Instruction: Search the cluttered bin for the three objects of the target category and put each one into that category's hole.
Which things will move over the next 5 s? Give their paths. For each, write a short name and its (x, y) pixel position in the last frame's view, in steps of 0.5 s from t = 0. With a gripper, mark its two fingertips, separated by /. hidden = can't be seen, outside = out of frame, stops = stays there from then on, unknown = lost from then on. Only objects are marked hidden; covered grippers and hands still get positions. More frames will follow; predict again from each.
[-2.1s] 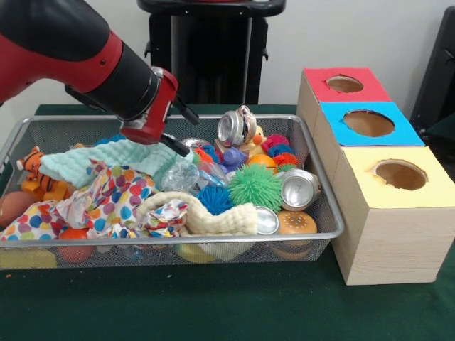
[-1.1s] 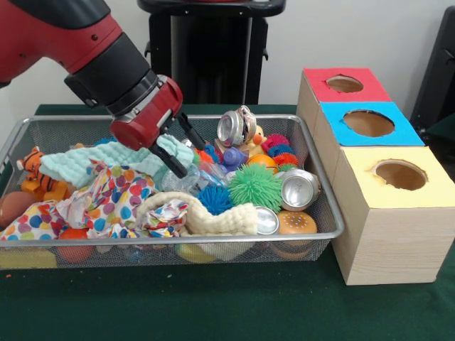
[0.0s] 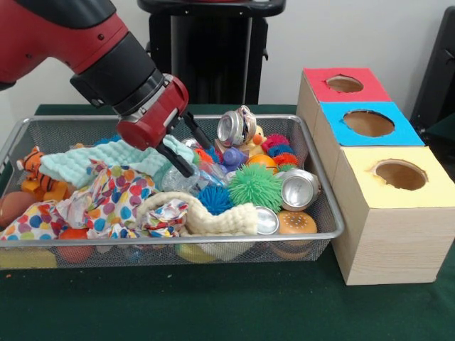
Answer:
crushed clear plastic bottle: (184, 178) (184, 178) (184, 178) (184, 178) (184, 178) (184, 178) (184, 179) (183, 180) (178, 182) (174, 181) (173, 182)
gripper: (207, 152)/(195, 172) (211, 153)/(199, 174) (212, 155)/(200, 176) (212, 157)/(200, 178) (216, 162)/(204, 183) (216, 170)/(203, 192) (222, 170)/(210, 192) (224, 171)/(212, 194) (213, 173)/(200, 196) (204, 172)/(192, 195) (203, 172)/(191, 195)

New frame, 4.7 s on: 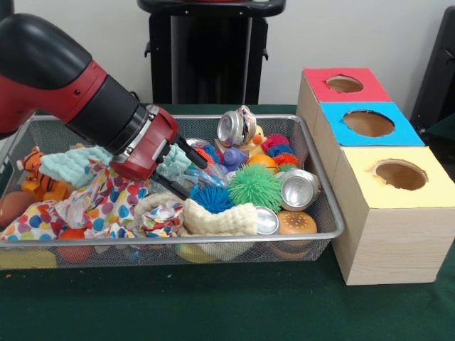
crushed clear plastic bottle: (173, 181) (172, 182) (170, 186) (167, 188) stops
gripper: (204, 172)/(191, 195) (202, 173)/(189, 196) (198, 180)/(185, 203) (188, 185)/(175, 208) (183, 188)/(171, 207) (173, 199)/(173, 199) (172, 199)/(172, 199) (160, 169)/(160, 169) (149, 139)/(149, 139) (153, 152)/(153, 152) (156, 167)/(156, 167)

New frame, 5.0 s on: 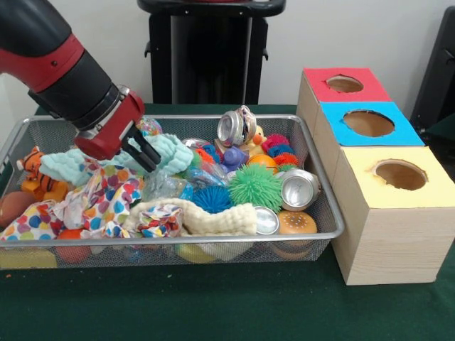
crushed clear plastic bottle: (166, 189) (166, 192) (167, 194) (167, 194) (167, 196) (166, 197) (166, 197) (166, 198) (166, 198) (166, 198) (168, 196)
gripper: (156, 167)/(156, 167) (150, 173)/(150, 173) (155, 176)/(155, 176) (153, 177)/(153, 177) (152, 181)/(152, 181) (148, 184)/(148, 184) (147, 185)/(147, 185) (148, 187)/(148, 187) (147, 188)/(147, 188) (147, 189)/(147, 189) (149, 188)/(144, 195)

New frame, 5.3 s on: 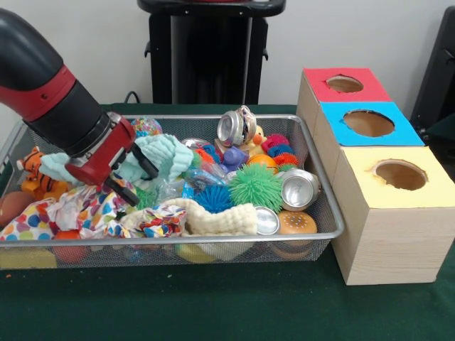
crushed clear plastic bottle: (170, 194) (171, 198) (167, 198) (166, 199) (164, 196) (172, 193) (189, 197) (194, 203) (192, 205) (191, 205) (189, 209)
gripper: (153, 182)/(139, 203) (154, 187)/(139, 208) (151, 195)/(137, 215) (159, 208)/(145, 228) (158, 204)/(144, 223) (163, 194)/(150, 212) (186, 195)/(175, 214) (193, 198)/(182, 217) (188, 202)/(175, 220) (185, 207)/(179, 216) (182, 210)/(178, 215)

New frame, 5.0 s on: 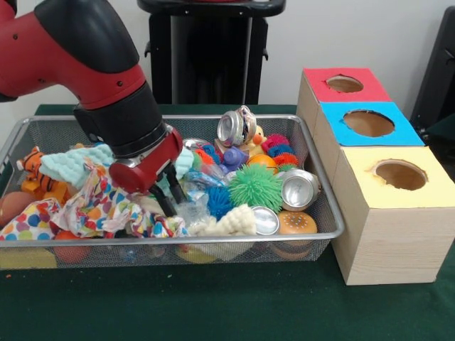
crushed clear plastic bottle: (189, 209) (183, 192) (170, 160) (167, 130) (181, 107) (206, 94) (222, 85) (231, 80) (259, 80) (280, 75) (278, 65)
gripper: (182, 210)/(178, 215) (176, 189)/(176, 189) (158, 152)/(158, 152) (154, 121)/(154, 121) (170, 96)/(170, 96) (201, 85)/(201, 85) (215, 75)/(215, 75) (225, 69)/(225, 69) (258, 70)/(258, 70) (285, 64)/(285, 64) (277, 52)/(277, 52)

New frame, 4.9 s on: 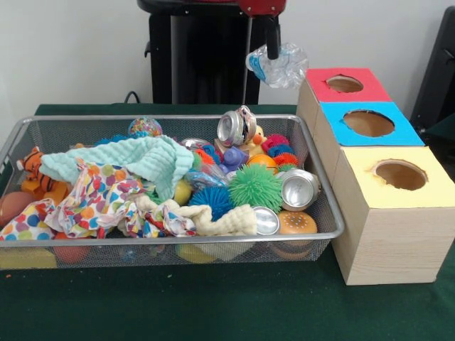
crushed clear plastic bottle: (277, 66) (281, 62) (305, 65) (318, 72) (311, 75) (326, 76) (329, 78) (325, 81) (325, 84) (334, 86) (333, 90)
gripper: (279, 55)/(279, 55) (281, 50)/(281, 50) (308, 54)/(308, 54) (323, 61)/(323, 61) (314, 65)/(314, 65) (329, 66)/(329, 66) (341, 64)/(341, 64) (324, 71)/(324, 71) (326, 73)/(326, 73) (339, 74)/(339, 74) (338, 78)/(338, 78)

